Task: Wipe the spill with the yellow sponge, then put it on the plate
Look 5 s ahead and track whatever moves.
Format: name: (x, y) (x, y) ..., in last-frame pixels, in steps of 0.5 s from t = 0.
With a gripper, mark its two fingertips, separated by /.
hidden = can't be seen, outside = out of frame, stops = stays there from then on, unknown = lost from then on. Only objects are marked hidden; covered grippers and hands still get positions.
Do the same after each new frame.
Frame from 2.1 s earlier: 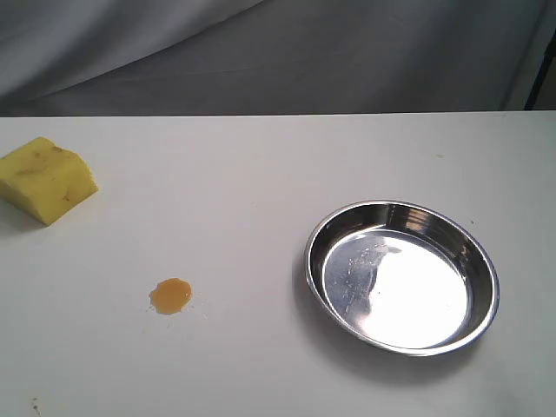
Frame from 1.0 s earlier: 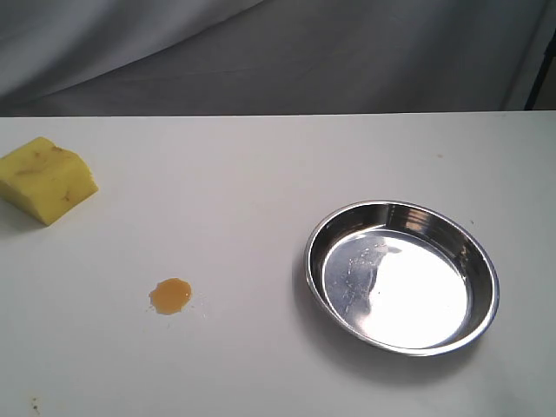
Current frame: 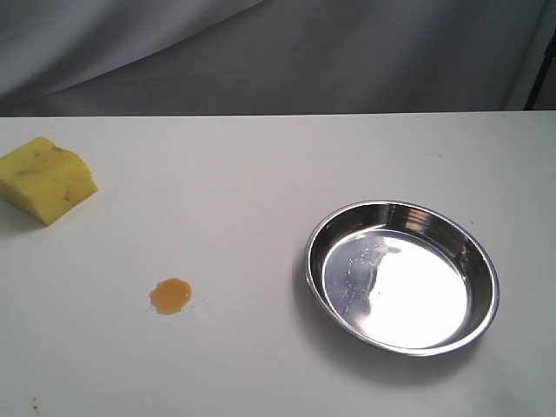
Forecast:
robot's left gripper: outside outside outside outside outside outside outside outside outside outside/(33, 154) outside/(58, 178)

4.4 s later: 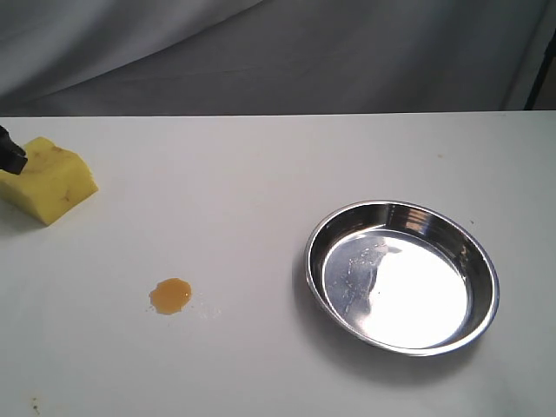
yellow sponge: (47, 179) (47, 179) (47, 179) (47, 179) (48, 178) (68, 175) (73, 170) (64, 145) (73, 187) (104, 205) (122, 237)
robot's left gripper: (5, 145)/(27, 157) outside/(54, 171) outside/(57, 174) outside/(59, 180) outside/(60, 185) (48, 165)/(89, 186) (65, 171)/(77, 177) (61, 144)/(71, 149) (69, 181)/(78, 186) (100, 201)/(108, 203) (117, 236)/(125, 237)

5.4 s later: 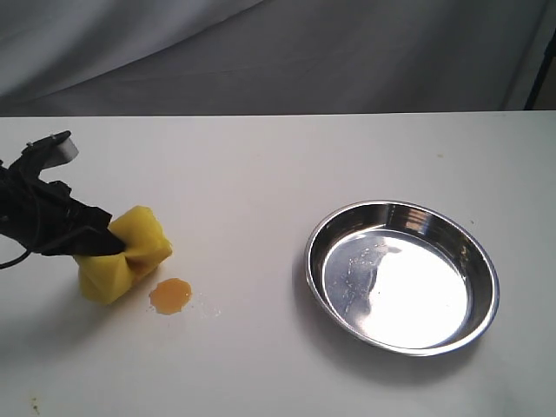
yellow sponge: (121, 255) (145, 268) (169, 281) (193, 295) (190, 273) (178, 246) (222, 288) (141, 256) (107, 221) (151, 243) (194, 266)
robot's left gripper: (116, 254)/(125, 254) (160, 284)/(167, 287) (161, 291)/(168, 293) (194, 305)/(200, 310) (201, 290)/(207, 295) (173, 250)/(179, 256) (216, 301)/(222, 308) (134, 272)/(140, 277) (106, 225)/(114, 230) (128, 253)/(134, 257) (195, 273)/(201, 275)

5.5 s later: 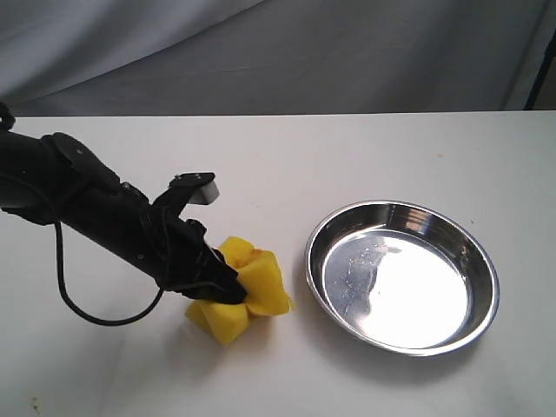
yellow sponge: (238, 288) (248, 291) (242, 293) (217, 282) (191, 270) (129, 248) (116, 216) (113, 224) (105, 236) (120, 255) (197, 286)
robot's left gripper: (239, 299)/(245, 302) (246, 295)/(252, 299) (237, 296)/(243, 300) (229, 302)/(235, 306) (201, 282)/(207, 286) (125, 253)/(133, 254) (114, 216)/(121, 216) (119, 217)/(126, 217) (102, 235)/(107, 232) (112, 256)/(116, 252) (200, 286)/(205, 284)

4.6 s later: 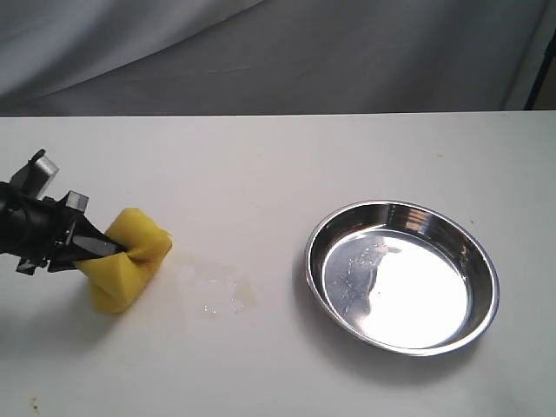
yellow sponge: (124, 259) (204, 290) (241, 305) (245, 291) (208, 280) (171, 269) (114, 252) (94, 224) (82, 178) (174, 183) (293, 202)
robot's left gripper: (120, 260)/(124, 256) (210, 291)/(214, 289) (236, 307)/(241, 306) (247, 295)/(251, 294) (242, 310)/(246, 308) (171, 276)/(175, 274) (94, 260)/(97, 256) (77, 218)/(80, 215) (68, 167)/(70, 164) (185, 167)/(188, 165) (343, 215)/(347, 217)

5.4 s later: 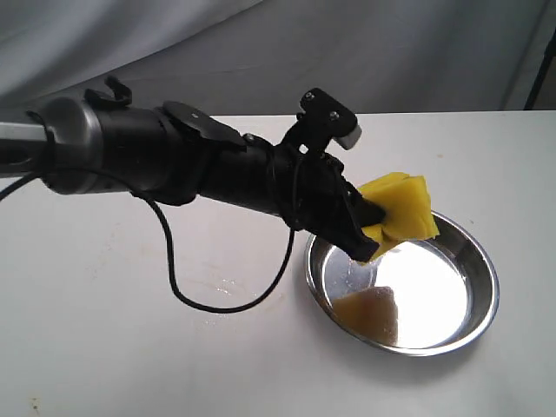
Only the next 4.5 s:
yellow sponge: (388, 216) (381, 237) (395, 259) (396, 267) (396, 275) stops
robot's left gripper: (379, 215)/(384, 220) (375, 238)/(380, 243) (364, 213)/(409, 262) (378, 147)/(429, 202) outside/(438, 41) outside/(196, 8) outside outside stops

